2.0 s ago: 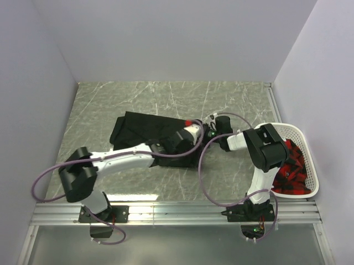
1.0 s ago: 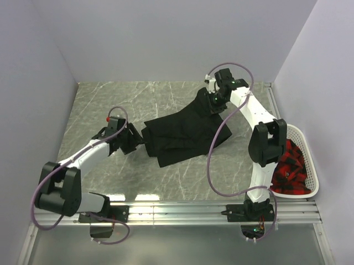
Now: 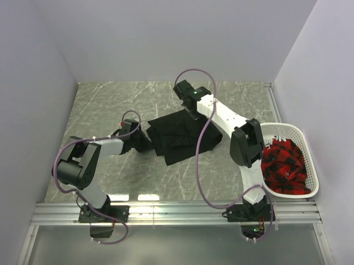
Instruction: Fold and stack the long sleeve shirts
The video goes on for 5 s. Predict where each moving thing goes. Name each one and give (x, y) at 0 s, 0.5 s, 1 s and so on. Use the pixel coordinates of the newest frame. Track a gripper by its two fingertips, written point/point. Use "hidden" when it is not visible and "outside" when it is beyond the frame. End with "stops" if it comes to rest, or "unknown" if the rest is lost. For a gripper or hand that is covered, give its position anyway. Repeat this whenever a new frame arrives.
black long sleeve shirt: (184, 135) (178, 137) (174, 136) stops
robot's left gripper: (155, 146)/(155, 146) (154, 149)/(154, 149) (155, 150)/(155, 150) (155, 151)/(155, 151) (155, 151)/(155, 151) (155, 151)/(155, 151) (155, 151)/(155, 151) (155, 151)/(155, 151) (155, 151)/(155, 151) (155, 151)/(155, 151) (149, 152)/(151, 150)
robot's right gripper: (203, 115)/(203, 115) (190, 120)/(191, 120) (177, 130)/(177, 130) (169, 132)/(174, 128) (162, 130)/(167, 127) (162, 136)/(168, 132) (161, 139)/(166, 135) (165, 136)/(165, 136) (164, 133)/(164, 133) (162, 137)/(162, 137) (156, 139)/(161, 136)

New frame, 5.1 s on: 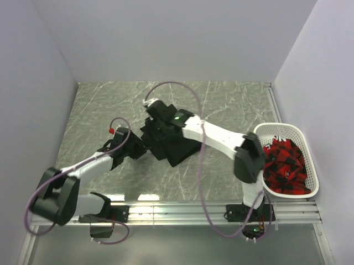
robot's left gripper: (146, 151)/(149, 147) (147, 118)/(151, 115) (162, 126)/(162, 126) (154, 137)/(154, 137) (146, 130)/(147, 130) (163, 130)/(163, 130) (159, 141)/(159, 141) (155, 128)/(155, 128) (156, 138)/(156, 138) (158, 140)/(158, 140) (158, 141)/(158, 141)
robot's right gripper: (157, 136)/(162, 132) (171, 138)/(176, 138) (166, 146)/(169, 148) (166, 155)/(169, 157) (168, 148)/(171, 149) (184, 131)/(187, 133) (190, 141)/(192, 143) (188, 130)/(190, 132) (173, 120)/(174, 122) (176, 120)/(178, 123) (160, 104)/(162, 106)

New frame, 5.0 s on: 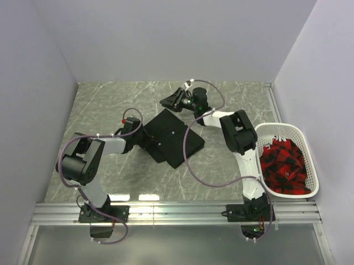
black long sleeve shirt: (171, 139) (172, 140) (172, 141) (172, 141) (172, 141) (172, 141) (170, 141) (159, 146) stops
robot's left gripper: (158, 141)/(158, 141) (158, 143)/(158, 143) (153, 133)/(153, 133) (149, 134)/(149, 134) (145, 128)/(147, 126) (141, 134)/(151, 126) (144, 137)/(151, 132) (143, 117)/(158, 114) (127, 133)/(142, 124) (128, 164)/(138, 154) (132, 150)/(135, 147)
robot's right gripper: (161, 102)/(162, 104) (163, 112)/(164, 115) (166, 117)/(168, 119) (167, 161)/(170, 163) (174, 148)/(178, 149) (197, 131)/(205, 132) (194, 146)/(198, 147) (160, 167)/(165, 165) (185, 135)/(193, 134) (183, 130)/(190, 130) (183, 142)/(185, 142)

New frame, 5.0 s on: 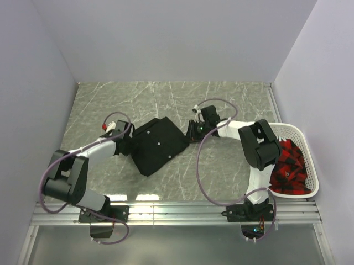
black long sleeve shirt: (158, 145) (153, 146) (153, 146) (153, 146) (153, 146) (153, 146) (153, 146) (153, 146) (153, 146) (152, 148) (153, 150)
robot's left gripper: (132, 150)/(135, 147) (121, 140)/(135, 130) (148, 132)/(166, 133) (177, 150)/(190, 160) (180, 154)/(188, 162) (181, 158)/(185, 162) (180, 159)/(180, 159) (180, 154)/(180, 154) (182, 155)/(182, 155) (180, 157)/(180, 157) (177, 152)/(183, 155)
robot's right gripper: (183, 142)/(185, 142) (179, 148)/(186, 149) (199, 132)/(214, 134) (215, 130)/(229, 135) (218, 133)/(231, 140) (213, 134)/(226, 140) (204, 139)/(215, 145) (185, 140)/(193, 149) (165, 141)/(171, 147) (162, 145)/(166, 148) (164, 149)/(164, 149)

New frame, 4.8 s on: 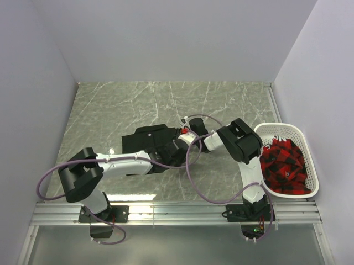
black long sleeve shirt: (152, 149) (153, 150) (174, 133) (200, 111) (215, 107) (210, 111) (203, 121) (201, 122) (200, 123) (193, 127) (185, 132)
robot's left gripper: (181, 157)/(182, 157) (165, 138)/(179, 143) (108, 118)/(128, 113) (102, 126)/(122, 120) stops
robot's right gripper: (164, 148)/(164, 149) (165, 148)/(165, 148) (176, 136)/(176, 136) (211, 104)/(211, 104) (240, 86)/(240, 86) (207, 117)/(207, 117) (187, 134)/(190, 129) (167, 138)/(172, 131) (188, 131)/(193, 130) (175, 139)/(178, 138) (155, 146)/(160, 145)

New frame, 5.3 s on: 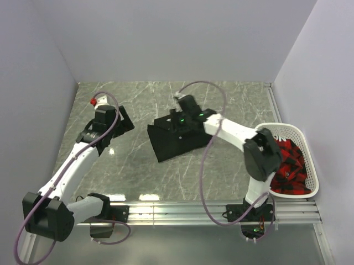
black long sleeve shirt: (179, 135) (180, 135) (176, 134) (168, 133) (161, 132) (158, 129) (157, 128) (157, 128) (154, 126) (143, 121) (111, 106)
robot's left gripper: (115, 130)/(132, 123) (140, 140)/(154, 133) (146, 145)/(154, 141) (149, 143)/(151, 141) (130, 130)/(131, 129) (117, 125)/(128, 113) (145, 153)/(152, 140) (152, 150)/(156, 140) (154, 145)/(156, 139) (141, 135)/(141, 135) (108, 119)/(108, 119)
robot's right gripper: (170, 130)/(176, 129) (207, 132)/(212, 134) (205, 133)/(209, 135) (202, 137)/(205, 139) (180, 142)/(182, 143) (179, 124)/(186, 127) (198, 124)/(206, 127) (207, 128)/(216, 131) (209, 129)/(217, 132) (209, 130)/(217, 133) (209, 132)/(218, 135)

